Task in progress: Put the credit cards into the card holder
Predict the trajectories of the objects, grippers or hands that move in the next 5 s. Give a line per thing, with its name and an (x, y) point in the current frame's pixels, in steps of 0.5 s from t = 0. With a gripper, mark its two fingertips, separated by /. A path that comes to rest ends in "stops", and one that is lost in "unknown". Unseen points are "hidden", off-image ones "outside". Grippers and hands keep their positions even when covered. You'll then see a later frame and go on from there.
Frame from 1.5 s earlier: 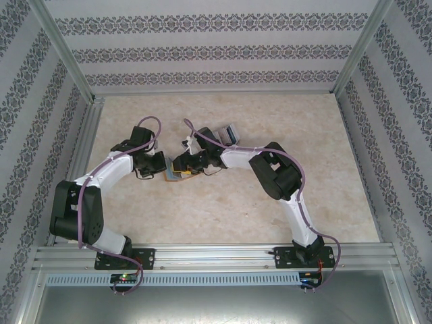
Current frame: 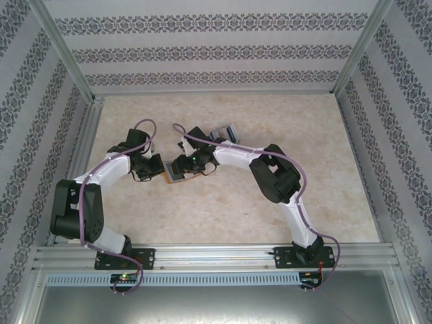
robot's left gripper: (162, 172)/(162, 171) (166, 160)/(167, 159) (168, 159)/(169, 159) (168, 159)/(168, 158) (167, 159)/(168, 159) (163, 163)/(163, 163) (160, 172)/(160, 172) (160, 174)/(161, 174) (161, 175)/(162, 175) (163, 178)/(164, 178) (164, 178)/(164, 178)
robot's right gripper: (175, 173)/(184, 172) (167, 174)/(176, 175) (171, 168)/(180, 171) (172, 167)/(181, 170) (175, 166)/(182, 170) (176, 165)/(185, 169) (180, 166)/(190, 170) (190, 161)/(203, 162) (186, 164)/(199, 164) (170, 168)/(183, 168) (160, 164)/(171, 166)

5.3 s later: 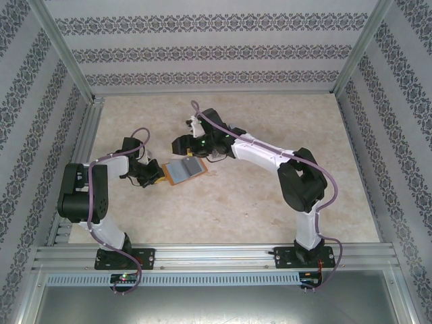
robot's left gripper: (164, 178)/(165, 177) (164, 177)/(165, 177) (164, 175)/(165, 174) (166, 167)/(167, 166) (155, 157)/(164, 151) (147, 136)/(158, 130) (153, 131)/(163, 125) (157, 127)/(167, 122) stops
robot's right gripper: (172, 151)/(184, 153) (168, 166)/(181, 167) (175, 164)/(188, 165) (186, 169)/(199, 170) (188, 167)/(202, 169) (197, 153)/(211, 154) (217, 139)/(232, 142) (231, 120)/(245, 125) (226, 127)/(240, 131) (220, 131)/(234, 134) (218, 129)/(232, 132)

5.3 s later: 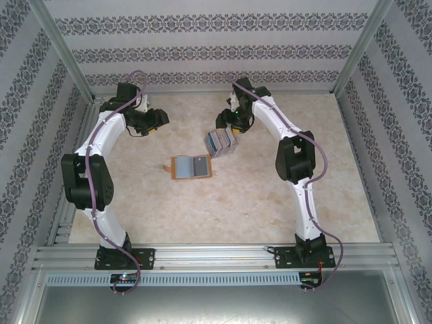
clear box of cards: (221, 141) (220, 142) (219, 142) (218, 141) (218, 141) (219, 141) (224, 139) (230, 136) (232, 134) stops
orange credit card: hidden hidden (231, 132) (232, 133) (220, 139) (208, 145) (214, 145) (217, 144) (202, 151) (194, 162) (192, 164)
robot's left gripper: (157, 128)/(168, 123) (157, 128)/(168, 123) (157, 128)/(168, 123) (157, 129)/(168, 123) (157, 129)/(168, 123) (156, 136)/(166, 131) (161, 168)/(168, 164) (171, 169)/(178, 165) (168, 171)/(173, 169) stops
robot's right gripper: (219, 129)/(231, 132) (223, 131)/(231, 132) (226, 131)/(232, 132) (232, 130)/(233, 130) (238, 121)/(239, 121) (204, 142)/(205, 142) (212, 146)/(213, 146) (223, 143)/(223, 143) (201, 153)/(201, 154) (196, 159)/(197, 159) (194, 163)/(194, 163)

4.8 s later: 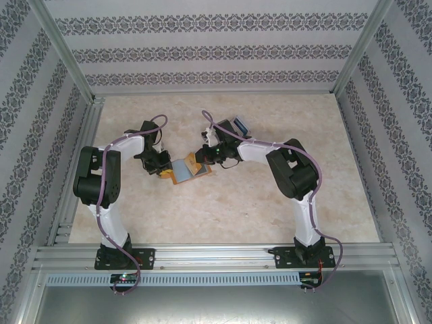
orange credit card: (192, 163) (190, 165) (189, 166) (189, 166) (188, 166) (187, 166) (185, 166) (183, 167) (181, 168) stops
robot's left gripper: (168, 172)/(170, 171) (169, 172)/(170, 171) (168, 173)/(171, 172) (174, 158)/(176, 157) (180, 178)/(181, 177) (179, 178)/(179, 178) (176, 178)/(176, 178) (175, 178)/(175, 178) (163, 174)/(167, 173) (161, 181)/(161, 180) (161, 181)/(161, 181)
robot's right gripper: (195, 161)/(196, 161) (193, 164)/(193, 164) (192, 164)/(193, 164) (193, 166)/(193, 166) (191, 165)/(192, 166) (191, 164)/(191, 164) (189, 165)/(189, 165) (184, 166)/(184, 166) (184, 167)/(185, 167) (183, 167)/(184, 167) (180, 169)/(182, 168)

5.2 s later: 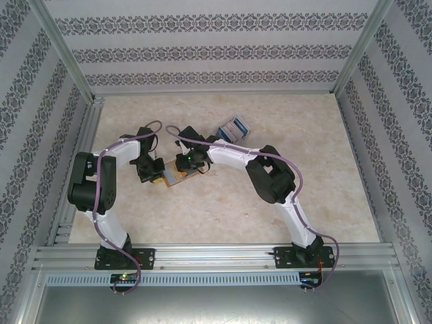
brown leather card holder: (182, 170) (184, 171) (184, 172) (184, 172) (184, 172) (183, 173) (182, 173) (186, 172) (191, 170) stops
orange credit card: (178, 169) (180, 171) (179, 172) (178, 173) (176, 174) (174, 175) (174, 175) (183, 175) (193, 174) (198, 174) (198, 173)
robot's left gripper: (161, 181)/(161, 180) (162, 180)/(162, 180) (162, 180)/(162, 180) (162, 180)/(162, 180) (162, 180)/(162, 180) (161, 171)/(161, 170) (165, 154)/(166, 154) (165, 167)/(166, 167) (174, 179)/(174, 179) (181, 177)/(182, 177) (184, 149)/(186, 148)
robot's right gripper: (180, 169)/(183, 168) (180, 171)/(187, 170) (185, 167)/(186, 167) (183, 170)/(184, 170) (180, 172)/(182, 172) (184, 169)/(186, 169) (192, 177)/(194, 177) (195, 175)/(197, 175) (194, 157)/(196, 157) (189, 154)/(192, 154) (207, 126)/(211, 127)

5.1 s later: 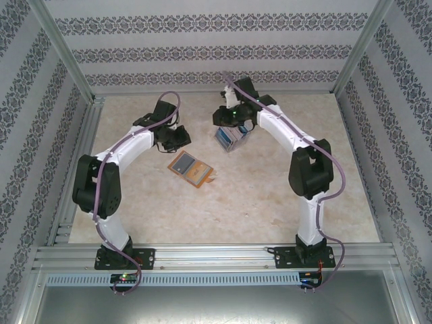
robot's left gripper: (186, 144)/(189, 143) (199, 134)/(204, 132) (211, 135)/(216, 133) (218, 140)/(223, 138) stops
robot's right gripper: (214, 122)/(218, 123) (244, 121)/(249, 122) (242, 121)/(248, 123) (242, 120)/(249, 122) (237, 123)/(244, 125) (234, 123)/(241, 124) (235, 123)/(241, 125) (236, 123)/(241, 125) (237, 122)/(241, 123) stops

